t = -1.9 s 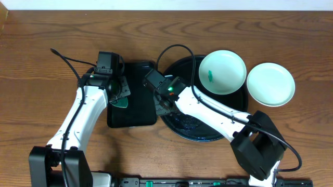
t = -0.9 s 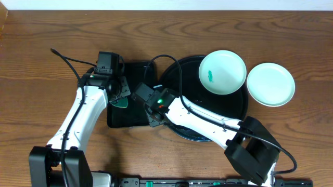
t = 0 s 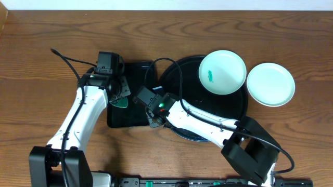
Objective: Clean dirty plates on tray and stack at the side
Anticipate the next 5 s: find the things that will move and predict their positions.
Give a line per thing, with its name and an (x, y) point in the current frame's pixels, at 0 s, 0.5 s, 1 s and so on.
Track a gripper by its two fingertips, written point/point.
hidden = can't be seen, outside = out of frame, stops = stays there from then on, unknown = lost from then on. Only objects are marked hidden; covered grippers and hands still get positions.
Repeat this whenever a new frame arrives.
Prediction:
robot's right gripper: (161, 116)/(161, 116) (157, 119)/(157, 119) (161, 117)/(162, 117) (157, 73)/(167, 73) (153, 81)/(160, 80) (153, 78)/(157, 78) (153, 79)/(153, 79) (154, 79)/(154, 79) (159, 76)/(159, 76) (164, 81)/(176, 80) (208, 76)/(224, 77)

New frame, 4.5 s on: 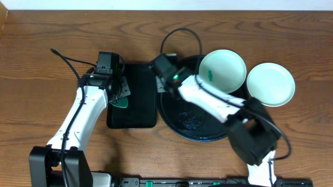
pale green plate with green smear: (223, 72) (223, 72) (223, 72) (223, 72) (223, 72) (223, 76) (223, 83) (224, 89) (220, 92) (216, 95) (215, 96)
robot's right gripper: (164, 81)/(176, 80) (208, 76)/(224, 77) (245, 64)/(261, 66) (243, 66)/(257, 68) (241, 72)/(250, 72) (245, 71)/(245, 71) (245, 73)/(245, 73) (247, 90)/(247, 90) (240, 99)/(240, 99) (236, 100)/(238, 101) (235, 93)/(249, 97)

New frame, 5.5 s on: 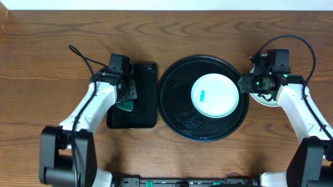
green sponge: (125, 101) (126, 101) (127, 102) (126, 98) (125, 91) stops
robot's left gripper: (126, 95)/(127, 95) (127, 96)/(128, 96) (127, 96)/(129, 96) (127, 97)/(128, 97) (123, 82)/(125, 82) stops
robot's right gripper: (240, 82)/(250, 83) (237, 87)/(247, 87) (236, 87)/(247, 87) (233, 86)/(248, 87) (228, 88)/(251, 89) (233, 93)/(243, 93) (237, 93)/(243, 94) (238, 93)/(243, 93) (237, 93)/(238, 93) (236, 94)/(238, 94) (232, 95)/(232, 95)

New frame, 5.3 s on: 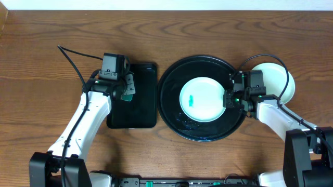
green sponge: (125, 91) (127, 93) (138, 90) (165, 89) (179, 90) (183, 93) (186, 95) stops
robot's left gripper: (124, 84)/(126, 83) (126, 86)/(127, 86) (137, 82)/(139, 82) (163, 77)/(164, 77) (187, 89)/(188, 89) (189, 88)/(190, 88) (185, 91)/(186, 91) (188, 92)/(189, 92) (189, 93)/(190, 93) (198, 95)/(200, 95) (194, 89)/(196, 89)
robot's right gripper: (225, 96)/(225, 96) (223, 97)/(223, 97) (222, 98)/(222, 98) (221, 98)/(221, 98) (221, 98)/(221, 98) (221, 98)/(221, 98) (221, 97)/(221, 97) (220, 97)/(220, 97) (220, 97)/(220, 97) (219, 97)/(219, 97) (217, 97)/(217, 97)

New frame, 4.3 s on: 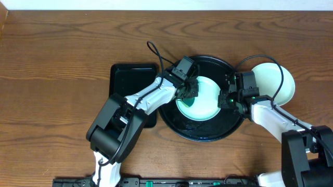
green sponge: (189, 96) (187, 97) (185, 98) (183, 99) (185, 99) (186, 100) (187, 101) (195, 102) (196, 101) (185, 98) (183, 98)
robot's left gripper: (193, 92)/(194, 92) (205, 87)/(206, 87) (186, 91)/(187, 91) (184, 93)/(185, 93) (183, 94)/(184, 94) (185, 96)/(187, 96) (191, 98)/(192, 98) (200, 102)/(202, 102) (196, 98)/(197, 98) (184, 91)/(185, 91) (183, 92)/(184, 92)

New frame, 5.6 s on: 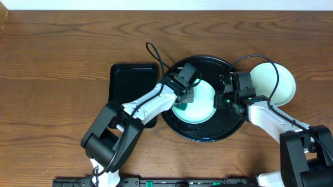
green sponge: (183, 100) (183, 100) (189, 101) (197, 103) (196, 101) (189, 96) (183, 94) (184, 96) (185, 97) (188, 99) (198, 103)
robot's left gripper: (182, 95)/(183, 95) (183, 96)/(185, 96) (191, 98)/(192, 98) (201, 104)/(202, 104) (202, 98)/(203, 98) (187, 88)/(188, 89) (183, 88)/(184, 88) (182, 90)/(184, 90) (186, 92)/(187, 92) (191, 96)/(193, 96) (204, 106)/(205, 106)

